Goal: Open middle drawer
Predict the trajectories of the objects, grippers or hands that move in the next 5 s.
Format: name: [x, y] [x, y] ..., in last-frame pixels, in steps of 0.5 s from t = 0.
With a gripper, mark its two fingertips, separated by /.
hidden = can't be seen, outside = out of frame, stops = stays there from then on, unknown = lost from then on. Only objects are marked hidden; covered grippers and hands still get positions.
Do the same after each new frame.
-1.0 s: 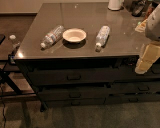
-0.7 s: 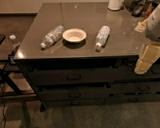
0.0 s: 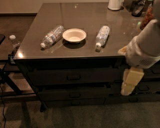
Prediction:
robot gripper with yellow fingers: [118, 52]/[125, 94] [112, 59]/[119, 99] [106, 69]/[112, 108] [101, 81]/[106, 118] [98, 87]/[101, 123] [96, 89]/[98, 124] [94, 91]/[94, 123] [93, 92]/[90, 123] [91, 90]/[87, 117] [90, 90]/[86, 115] [89, 89]/[85, 113]

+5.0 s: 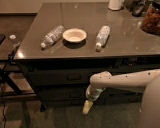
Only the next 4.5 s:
dark gray drawer with handle: [74, 93] [74, 93] [74, 93] [74, 93] [74, 93] [74, 93] [74, 96] [74, 99] [74, 100] [74, 102]
robot gripper with yellow fingers: [89, 89]/[85, 113] [89, 88]/[85, 111] [89, 88]/[86, 109] [89, 88]/[86, 108] [89, 88]/[86, 108] [87, 89]/[85, 109] [88, 93]/[86, 113] [90, 96]/[88, 117] [90, 98]/[88, 120] [93, 103]/[91, 126]

